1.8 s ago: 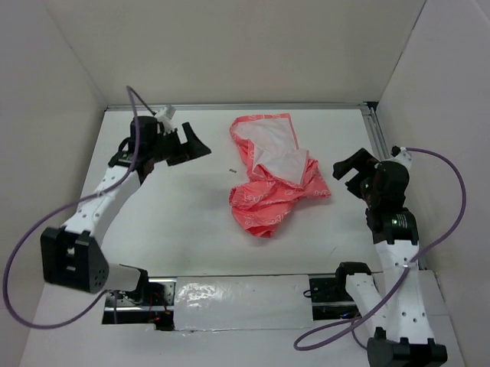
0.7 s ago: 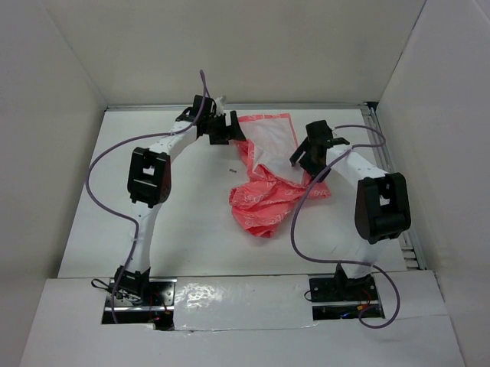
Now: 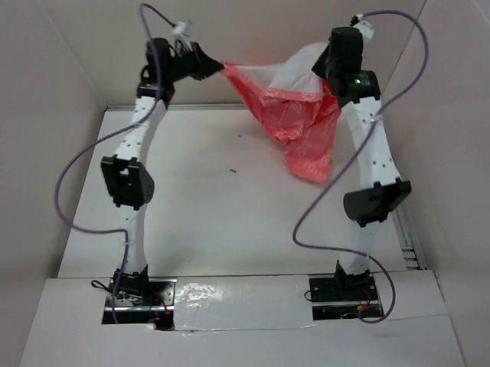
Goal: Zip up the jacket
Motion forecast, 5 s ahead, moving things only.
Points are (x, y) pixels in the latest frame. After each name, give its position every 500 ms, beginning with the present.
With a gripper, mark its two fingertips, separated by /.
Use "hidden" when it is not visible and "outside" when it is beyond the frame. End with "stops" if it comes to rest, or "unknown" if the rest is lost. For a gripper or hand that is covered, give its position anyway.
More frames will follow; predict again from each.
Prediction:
pink hooded jacket: (293, 106) (254, 137) (230, 173) (230, 173) (231, 173) (236, 173) (242, 190) (240, 198) (240, 185) (238, 166) (237, 161)
robot's left gripper: (223, 65)/(223, 65) (227, 165)/(227, 165) (200, 214)/(221, 210) (135, 194)/(148, 173) (142, 182)/(143, 181) (183, 138)/(183, 138) (245, 260)/(245, 260) (223, 245)/(242, 257) (221, 226)/(238, 227) (212, 179)/(229, 176) (209, 212)/(229, 213)
robot's right gripper: (320, 64)/(320, 64) (295, 169)/(302, 171) (290, 187)/(316, 194) (277, 184)/(302, 189) (277, 183)/(302, 189) (298, 188)/(321, 199) (311, 200)/(334, 214) (298, 206)/(323, 215) (295, 204)/(296, 204) (291, 161)/(305, 166) (301, 180)/(324, 190)

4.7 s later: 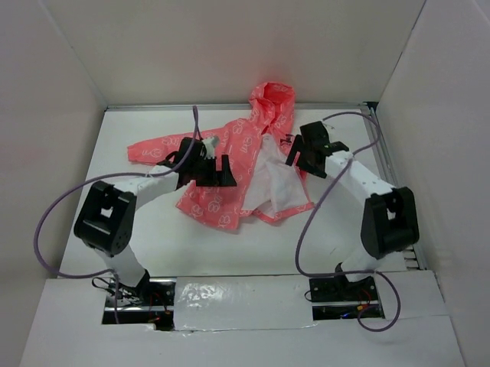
robot's left gripper: (217, 183)/(235, 183) (207, 217)/(227, 217) (204, 209)/(224, 208) (204, 203)/(224, 202) (193, 211)/(213, 203) (192, 219)/(211, 210) (195, 223)/(214, 215) (196, 227)/(215, 221) (195, 228)/(214, 222) (192, 229)/(212, 223) (200, 229)/(218, 227)
robot's right gripper: (291, 164)/(314, 173) (302, 186)/(325, 195) (302, 203)/(316, 207) (315, 199)/(315, 199) (251, 215)/(251, 215) (235, 243)/(255, 231) (241, 236)/(257, 233) (237, 232)/(254, 232) (233, 227)/(251, 231) (239, 227)/(244, 228) (250, 223)/(250, 223)

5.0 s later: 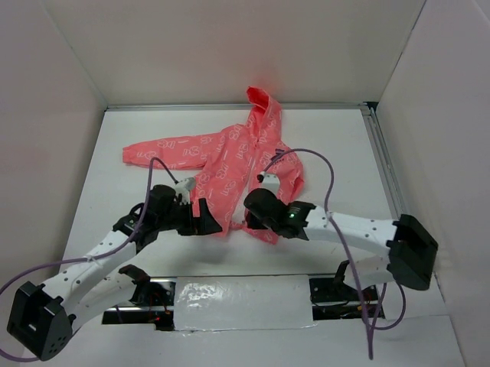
robot's left gripper: (204, 228)/(221, 228) (229, 213)/(241, 223) (241, 209)/(249, 223) (246, 219)/(247, 221) (236, 220)/(248, 232) (203, 230)/(223, 229) (201, 221)/(221, 218) (217, 210)/(236, 211) (222, 220)/(240, 221) (224, 220)/(246, 221) (226, 224)/(240, 224)
robot's right gripper: (248, 218)/(248, 218) (252, 208)/(252, 208) (249, 208)/(249, 208) (250, 205)/(250, 205) (252, 200)/(252, 200) (262, 224)/(262, 224) (271, 199)/(271, 199) (273, 185)/(273, 185) (277, 189)/(277, 189) (280, 190)/(280, 190) (283, 192)/(283, 192)

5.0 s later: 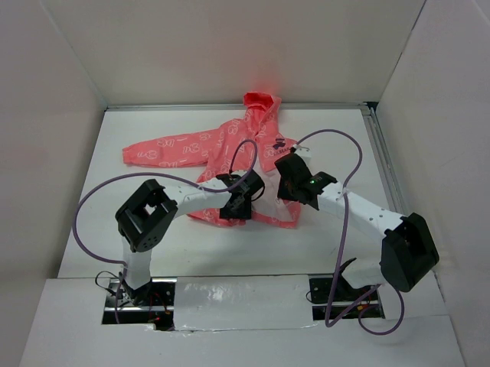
pink hooded jacket: (235, 165) (237, 168) (237, 178) (238, 180) (241, 177) stops
robot's left gripper: (226, 224)/(240, 224) (236, 225)/(236, 225) (229, 224)/(230, 224) (222, 216)/(223, 216) (242, 178)/(243, 178) (251, 176)/(252, 176) (251, 180)/(252, 180) stops
robot's right gripper: (283, 192)/(283, 192) (288, 192)/(288, 192) (304, 186)/(304, 186) (298, 185)/(298, 185) (271, 177)/(271, 177) (261, 185)/(261, 185) stops

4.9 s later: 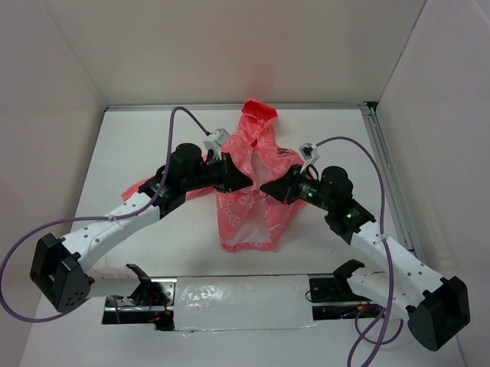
robot's left gripper: (252, 181)/(252, 181) (252, 184)/(253, 184) (251, 182)/(251, 182) (251, 182)/(252, 182) (253, 183)/(253, 183) (252, 183)/(253, 183) (252, 182)/(252, 182) (252, 184)/(253, 184) (253, 187)/(253, 188) (254, 193)/(254, 193) (254, 199)/(256, 202)

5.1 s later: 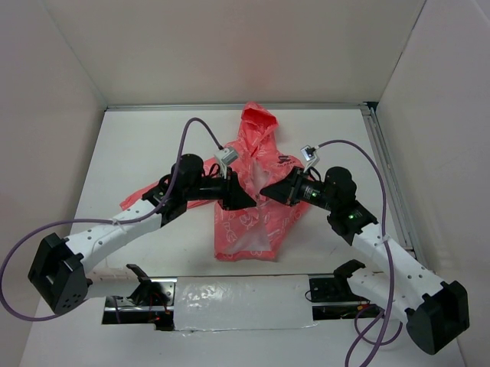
robot's left gripper: (254, 200)/(257, 203) (253, 198)/(257, 203) (254, 200)/(255, 201) (254, 207)/(254, 208) (252, 213)/(252, 213) (252, 212)/(252, 212) (252, 212)/(252, 212) (252, 209)/(252, 209) stops
robot's right gripper: (261, 190)/(261, 190) (261, 191)/(261, 191) (261, 192)/(261, 192) (260, 194)/(260, 194) (260, 196)/(267, 196) (253, 218)/(266, 214) (243, 216)/(255, 215) (244, 212)/(253, 212) (247, 213)/(253, 213) (251, 210)/(253, 210) (252, 210)/(252, 210)

